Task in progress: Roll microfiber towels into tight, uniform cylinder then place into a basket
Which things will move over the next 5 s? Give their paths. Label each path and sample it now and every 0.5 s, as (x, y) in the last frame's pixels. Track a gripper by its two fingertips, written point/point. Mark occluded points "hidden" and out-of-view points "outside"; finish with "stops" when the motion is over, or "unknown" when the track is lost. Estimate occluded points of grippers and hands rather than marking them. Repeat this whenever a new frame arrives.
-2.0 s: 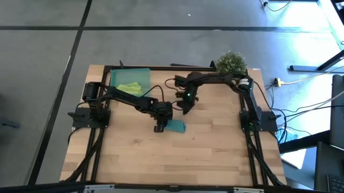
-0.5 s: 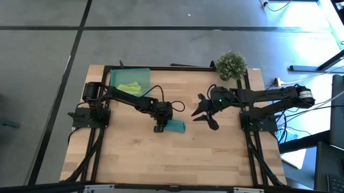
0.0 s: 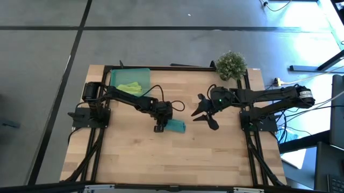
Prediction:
rolled teal microfiber towel: (173, 125) (174, 124) (174, 125) (173, 126) (173, 126) (173, 126) (172, 122) (169, 111) (162, 97) (145, 82) (133, 76)
robot's left gripper: (167, 121)/(167, 123) (169, 118)/(169, 120) (171, 114)/(169, 125) (174, 117)/(172, 130) (176, 120)/(173, 132) (175, 120)/(174, 129) (173, 123)/(173, 125) (173, 112)/(173, 113) (169, 102)/(169, 103) (146, 80)/(147, 80) (136, 75)/(136, 76)
robot's right gripper: (193, 121)/(191, 117) (193, 121)/(191, 117) (193, 121)/(191, 117) (193, 121)/(191, 117) (193, 121)/(191, 116) (193, 121)/(191, 116) (193, 121)/(191, 116) (193, 121)/(191, 116) (192, 119)/(190, 114) (187, 108)/(186, 103) (186, 95)/(186, 91)

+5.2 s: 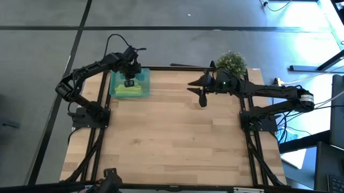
robot's left gripper: (134, 76)/(134, 76) (134, 77)/(134, 78) (133, 78)/(133, 78) (134, 80)/(134, 81) (134, 82)/(134, 83) (133, 83)/(133, 84) (133, 82)/(133, 86) (133, 77)/(134, 88) (130, 70)/(133, 80) (132, 72)/(136, 85) (130, 84)/(133, 97)
robot's right gripper: (187, 89)/(188, 85) (187, 85)/(188, 81) (173, 78)/(174, 74) (162, 78)/(163, 74) stops

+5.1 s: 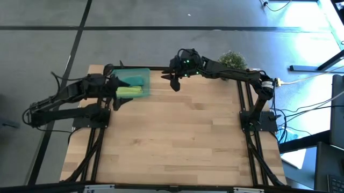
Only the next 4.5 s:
robot's left gripper: (130, 85)/(133, 98) (127, 86)/(129, 99) (128, 89)/(129, 102) (131, 89)/(131, 103) (135, 95)/(135, 107) stops
robot's right gripper: (161, 77)/(162, 73) (159, 73)/(159, 73) (180, 77)/(180, 77) (205, 94)/(205, 93) (211, 108)/(211, 108) (213, 111)/(213, 111) stops

